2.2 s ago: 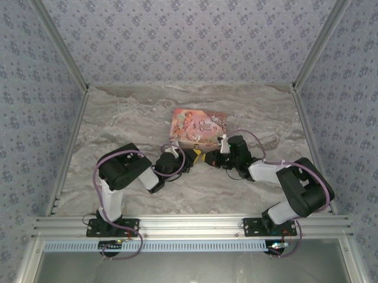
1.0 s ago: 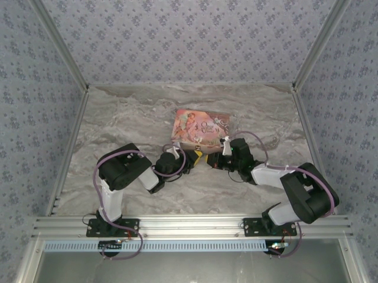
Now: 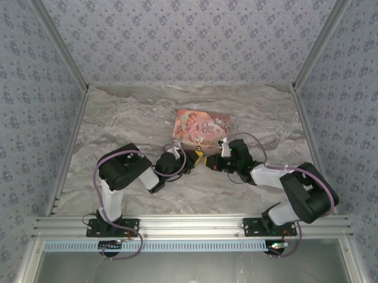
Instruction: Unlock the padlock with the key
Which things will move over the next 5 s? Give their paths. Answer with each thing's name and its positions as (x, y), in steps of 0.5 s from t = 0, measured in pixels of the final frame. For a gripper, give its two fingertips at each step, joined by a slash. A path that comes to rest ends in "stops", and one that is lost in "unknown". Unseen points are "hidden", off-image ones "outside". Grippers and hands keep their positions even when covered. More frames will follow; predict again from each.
robot's right gripper: (205, 162)/(205, 162) (205, 161)/(205, 161) (205, 160)/(205, 160) (205, 159)/(205, 159) (206, 157)/(206, 157) (205, 157)/(205, 157) (204, 156)/(204, 156) (204, 155)/(205, 155) (202, 153)/(203, 153) (202, 153)/(202, 153) (203, 150)/(203, 150)

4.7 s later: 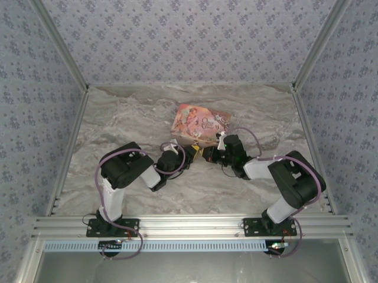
pink illustrated box: (201, 127) (201, 127) (201, 126) (202, 129) (204, 130) (206, 130) stops
small metal key: (200, 153) (201, 152) (200, 152) hidden (207, 157) (207, 158) (207, 158) hidden hidden hidden hidden
robot's left gripper: (198, 150)/(198, 149) (199, 150)/(199, 150) (197, 149)/(198, 148) (201, 153)/(202, 152) stops
robot's right gripper: (201, 152)/(202, 152) (203, 151)/(203, 151) (201, 149)/(201, 149) (203, 152)/(206, 153) (210, 151)/(220, 151) (207, 165)/(220, 152) (212, 164)/(217, 154) (208, 162)/(212, 154) (208, 158)/(210, 153) (208, 155)/(208, 155) (208, 155)/(208, 155)

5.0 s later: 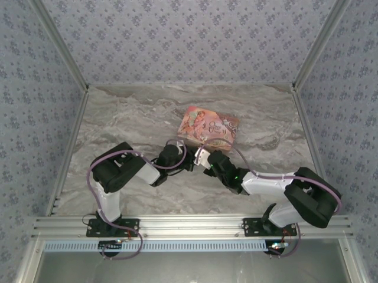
pink illustrated box: (208, 130) (208, 130) (208, 130) (215, 130) (220, 131) stops
small teal padlock: hidden (204, 152) (207, 153) (215, 154) (220, 154) (219, 154) hidden hidden hidden hidden (217, 154)
small metal key: hidden hidden (209, 158) (215, 159) (219, 160) (216, 159) (215, 159) hidden hidden hidden (215, 159)
robot's left gripper: (204, 153)/(204, 153) (204, 155)/(204, 153) (201, 162)/(203, 153) (184, 147)/(190, 136) (166, 141)/(176, 130) (168, 138)/(179, 127) (184, 133)/(195, 124) (190, 137)/(199, 130) stops
robot's right gripper: (208, 155)/(208, 155) (207, 158)/(207, 158) (207, 159)/(207, 159) (214, 161)/(214, 161) (219, 163)/(223, 165) (232, 152)/(243, 158) (222, 153)/(232, 156) (214, 150)/(223, 152) (213, 150)/(220, 151) (214, 149)/(218, 150) (218, 150)/(218, 151)

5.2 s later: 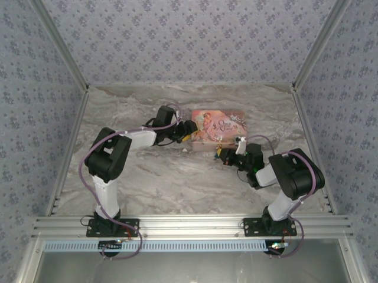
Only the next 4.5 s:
pink illustrated box: (219, 130) (218, 129) (216, 129) (214, 129) (211, 128) (207, 127) stops
small teal padlock: (217, 154) (221, 153) (225, 151) (228, 146) (225, 154) (217, 170) (216, 180) stops
small metal key: (215, 159) (219, 157) (223, 156) (225, 151) (223, 159) (216, 176) (217, 186) stops
robot's left gripper: (190, 136)/(197, 130) (188, 141)/(196, 135) (187, 142)/(194, 137) (187, 143)/(194, 137) (181, 140)/(188, 133) (165, 138)/(176, 130) (146, 139)/(158, 129) (108, 139)/(125, 131) (99, 145)/(120, 140) (108, 141)/(128, 139)
robot's right gripper: (219, 150)/(219, 150) (225, 148)/(225, 149) (229, 145)/(229, 145) (232, 143)/(232, 143) (236, 141)/(236, 141) (217, 163)/(217, 163) (212, 175)/(218, 175) (242, 141)/(262, 145) (263, 148)/(283, 154) (254, 138)/(274, 140)

